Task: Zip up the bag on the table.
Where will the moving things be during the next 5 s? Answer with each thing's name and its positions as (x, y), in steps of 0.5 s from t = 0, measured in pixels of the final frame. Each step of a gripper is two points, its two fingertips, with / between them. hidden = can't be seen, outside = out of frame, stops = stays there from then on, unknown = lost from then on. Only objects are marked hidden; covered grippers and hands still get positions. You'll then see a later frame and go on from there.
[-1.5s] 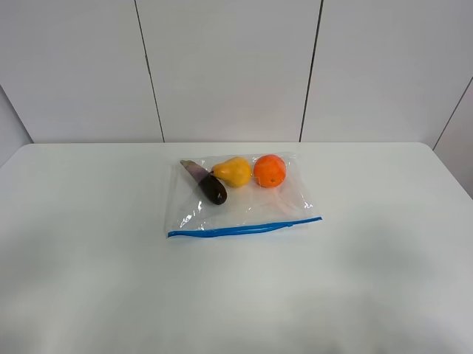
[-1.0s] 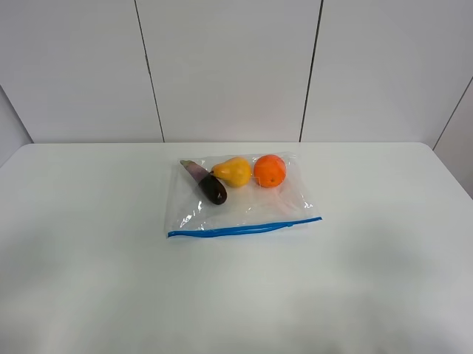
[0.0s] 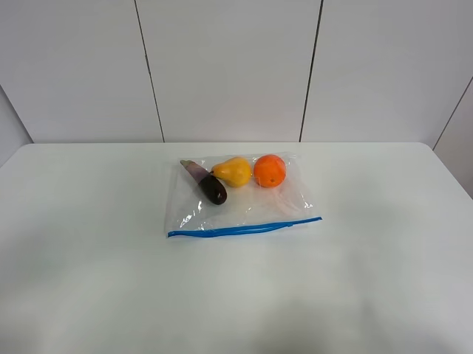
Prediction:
clear zip bag with blue zipper holding produce: (239, 195) (239, 195) (239, 195) (239, 195) (239, 195) (239, 195) (238, 195) (238, 195) (237, 195) (235, 190) (232, 184)
right gripper: outside outside (325, 197)/(356, 218) (307, 199)/(336, 219) (282, 203)/(308, 222) (287, 210)/(307, 224) (291, 214)/(305, 223) (292, 217)/(307, 226) (299, 222)/(302, 224) (293, 211)/(295, 213) (287, 199)/(289, 202)

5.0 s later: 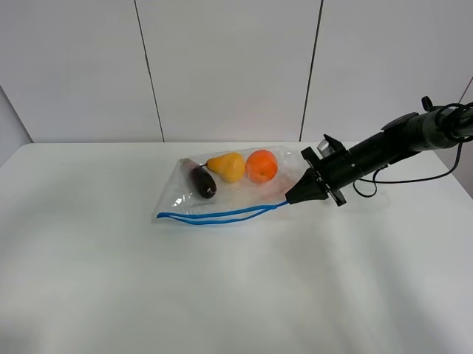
clear zip bag with blue zipper holding produce: (232, 184) (232, 179) (231, 174) (231, 169) (231, 169) (232, 169) (232, 169) (233, 170) (235, 166) (237, 162) (239, 155)
left gripper: outside outside outside (228, 186)/(227, 183) (260, 181)/(258, 177) (268, 180)/(265, 176) (268, 180)/(265, 176) (268, 180)/(265, 176) (262, 172)/(261, 168) (255, 160)/(254, 156) (239, 150)/(237, 147)
right gripper: (287, 199)/(289, 202) (281, 188)/(283, 191) (276, 177)/(278, 180) (270, 166)/(272, 169) (270, 165)/(272, 169) (270, 165)/(272, 169) (270, 165)/(272, 169) (270, 165)/(272, 169) (269, 154)/(271, 158) (268, 139)/(269, 143) (264, 125)/(266, 129)

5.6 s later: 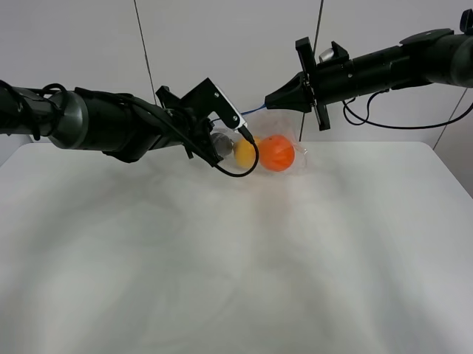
clear zip bag with blue zipper holding produce: (238, 144) (241, 133) (242, 128) (244, 126) (251, 129) (249, 130) (247, 133) (243, 139) (239, 147) (235, 160) (232, 173)
left gripper: (213, 124)/(211, 121) (191, 113)/(190, 110) (166, 110)/(165, 107) (163, 113)/(162, 110) (164, 128)/(163, 125) (136, 101)/(136, 98) (111, 117)/(112, 109) (79, 133)/(49, 135) (52, 137)/(10, 145) (33, 124)/(5, 133) (15, 111)/(1, 120)
right gripper: (265, 102)/(266, 106) (268, 82)/(270, 87) (271, 70)/(272, 74) (271, 71)/(272, 75) (276, 67)/(277, 72) (277, 72)/(279, 77) (279, 79)/(282, 84) (282, 92)/(284, 97) (287, 105)/(296, 109) (296, 119)/(320, 122) (305, 133)/(344, 134)

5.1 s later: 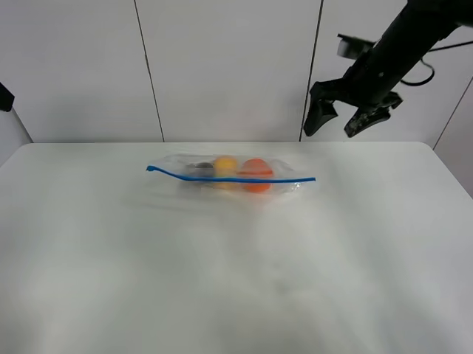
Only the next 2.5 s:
clear zip bag with blue zipper holding produce: (231, 175) (228, 212) stops
right gripper: (307, 135)/(348, 136) (390, 137)/(443, 139) (461, 190)/(472, 195) outside outside outside

